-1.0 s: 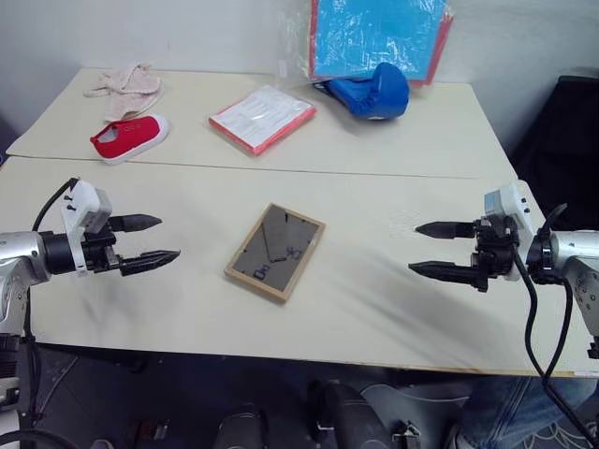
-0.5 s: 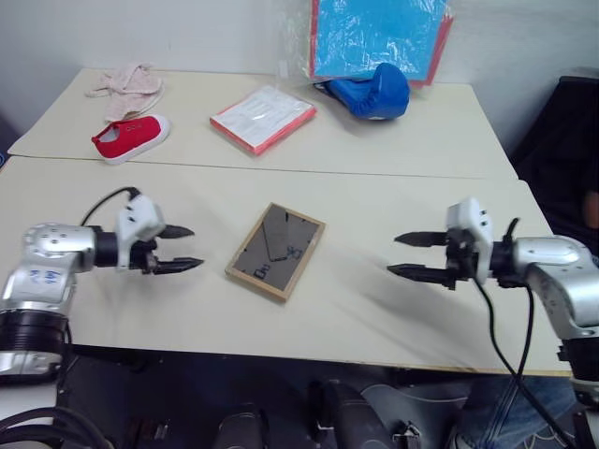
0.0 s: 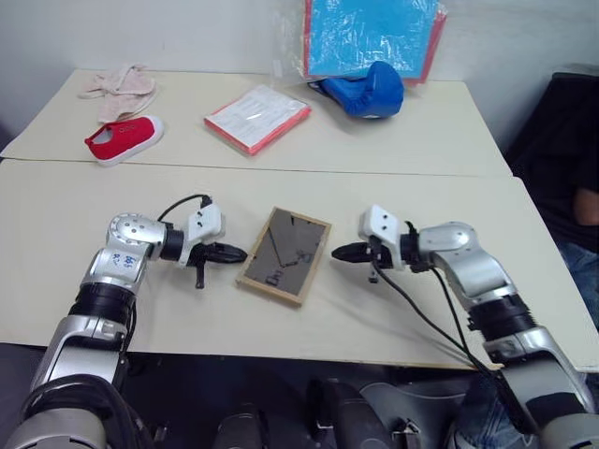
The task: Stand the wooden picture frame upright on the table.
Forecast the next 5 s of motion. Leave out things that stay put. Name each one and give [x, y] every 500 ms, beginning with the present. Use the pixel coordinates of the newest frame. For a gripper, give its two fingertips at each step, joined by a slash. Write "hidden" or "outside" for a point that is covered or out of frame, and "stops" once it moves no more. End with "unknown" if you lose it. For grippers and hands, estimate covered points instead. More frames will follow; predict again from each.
wooden picture frame: [285, 255] [290, 257] [296, 258] [290, 256] [288, 256] [291, 227] [288, 224] [294, 224] [288, 230] [276, 186] [286, 200]
left gripper: [247, 254]/[247, 256] [245, 274]/[244, 276] [255, 280]/[253, 282] [269, 279]/[266, 282] [283, 280]/[280, 283] [285, 254]/[282, 259] [282, 252]/[279, 256] [285, 252]/[282, 256] [279, 248]/[276, 254] [190, 222]/[208, 254] [200, 217]/[220, 251]
right gripper: [331, 253]/[331, 254] [334, 260]/[334, 261] [333, 262]/[332, 266] [334, 255]/[332, 265] [332, 233]/[328, 254] [300, 212]/[288, 241] [322, 213]/[316, 252] [328, 232]/[323, 194] [308, 203]/[305, 197] [298, 199]/[299, 181] [301, 220]/[299, 224]

